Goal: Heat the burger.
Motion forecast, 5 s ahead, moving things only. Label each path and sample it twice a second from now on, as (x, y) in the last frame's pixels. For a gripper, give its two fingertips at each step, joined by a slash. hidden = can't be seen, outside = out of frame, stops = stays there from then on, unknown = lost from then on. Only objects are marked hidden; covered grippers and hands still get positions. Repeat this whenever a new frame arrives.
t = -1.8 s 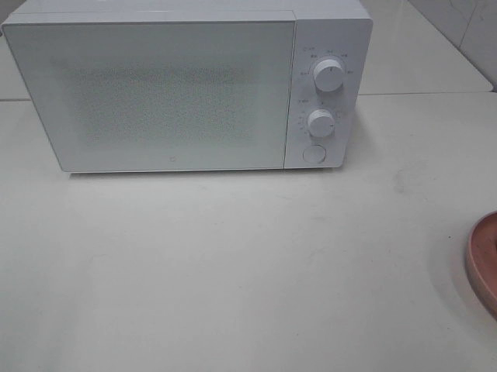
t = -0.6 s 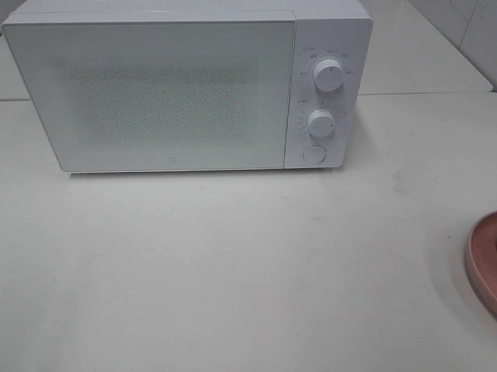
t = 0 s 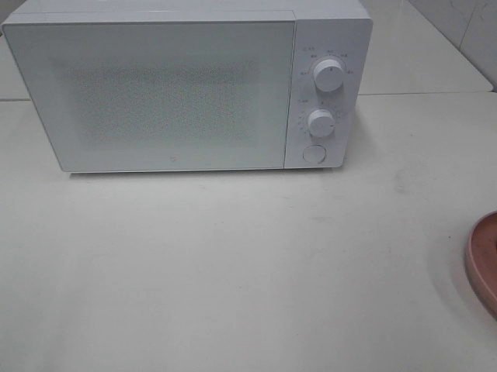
black robot gripper: outside outside (452, 119)/(453, 111) (417, 107)/(419, 99) (377, 117)/(381, 109) (354, 138)/(358, 132) (330, 160)/(335, 155) (316, 171)/(321, 167) (328, 167)/(331, 166) (341, 163)/(343, 166) (348, 166)/(348, 171)

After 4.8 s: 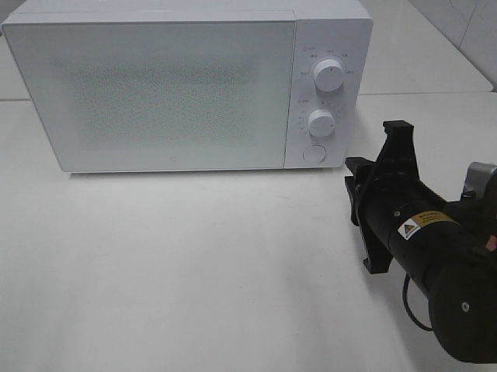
white microwave door: (162, 96) (162, 96) (162, 96) (162, 96) (162, 96) (162, 96) (162, 96) (162, 96) (162, 96) (162, 96) (140, 122)
black robot gripper: (349, 160)/(349, 166) (346, 174)/(347, 180) (342, 182)/(342, 187) (329, 167)/(329, 172) (316, 162)/(317, 167) (313, 155)/(314, 160) (312, 151)/(313, 157) stops

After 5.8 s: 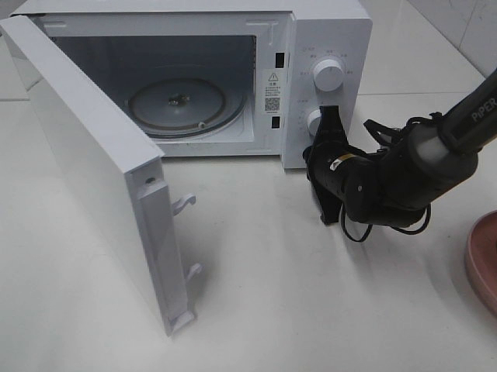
white microwave door: (105, 163) (100, 166) (96, 168) stops
black robot gripper: (308, 150)/(309, 156) (311, 155)/(312, 161) (313, 160)/(314, 166) (321, 171)/(323, 177) (327, 186)/(329, 190) (333, 222)/(336, 222) (363, 237)/(366, 235) (394, 262)/(398, 259) (416, 265)/(429, 261) (436, 263)/(459, 256) (453, 266)/(484, 255)

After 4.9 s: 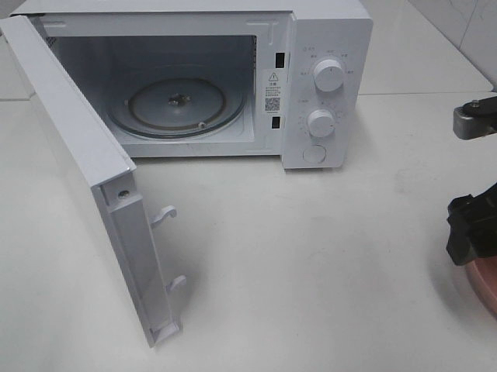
pink plate: (491, 263) (491, 263) (491, 263) (491, 263) (493, 262) (495, 260) hidden hidden (490, 229) (482, 215) (481, 203)
burger: hidden hidden hidden hidden hidden hidden hidden hidden hidden (483, 172) (475, 161)
black robot gripper: (453, 261)/(483, 252) (452, 287)/(486, 270) (449, 308)/(488, 283) (444, 312)/(488, 282) (465, 302)/(490, 283) (486, 291)/(492, 284) (488, 280)/(493, 272) (489, 268)/(494, 261) (487, 256)/(492, 248) (492, 234)/(495, 222) (495, 208)/(495, 195)

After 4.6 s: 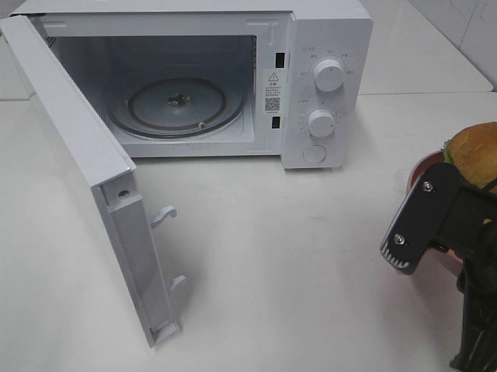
pink plate: (480, 212) (478, 201) (460, 190) (426, 188) (387, 188) (369, 190) (351, 198) (335, 204) (326, 202) (318, 198) (297, 176)
burger: (483, 172) (471, 160) (446, 157) (401, 156) (353, 163) (334, 165) (316, 176) (301, 182) (294, 180) (289, 177) (274, 155)
black robot gripper: (493, 229)/(495, 217) (495, 202)/(495, 190) (493, 179)/(493, 165) (474, 169)/(473, 155) (436, 171)/(434, 158) (420, 173)/(418, 160) (405, 180)/(403, 167) (391, 184)/(389, 171) (379, 177)/(376, 164) (367, 167)/(364, 155) (344, 143)/(342, 131)

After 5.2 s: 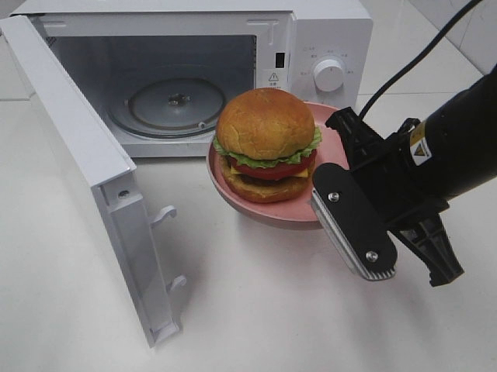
pink plate: (287, 165) (255, 163) (229, 155) (205, 146) (190, 133) (175, 120) (178, 110) (186, 102) (190, 101) (189, 101) (186, 98)
burger: (266, 144) (237, 143) (212, 137) (190, 130) (174, 115) (159, 101) (158, 92) (162, 84) stops
black robot gripper: (334, 132)/(332, 120) (298, 126)/(296, 115) (270, 118)/(267, 107) (244, 108)/(241, 98) (227, 97)/(225, 87) (210, 85)/(208, 76) (209, 80)/(208, 70) (215, 78)/(213, 69) (216, 79)/(215, 70) (215, 81)/(213, 69) (211, 81)/(208, 64)

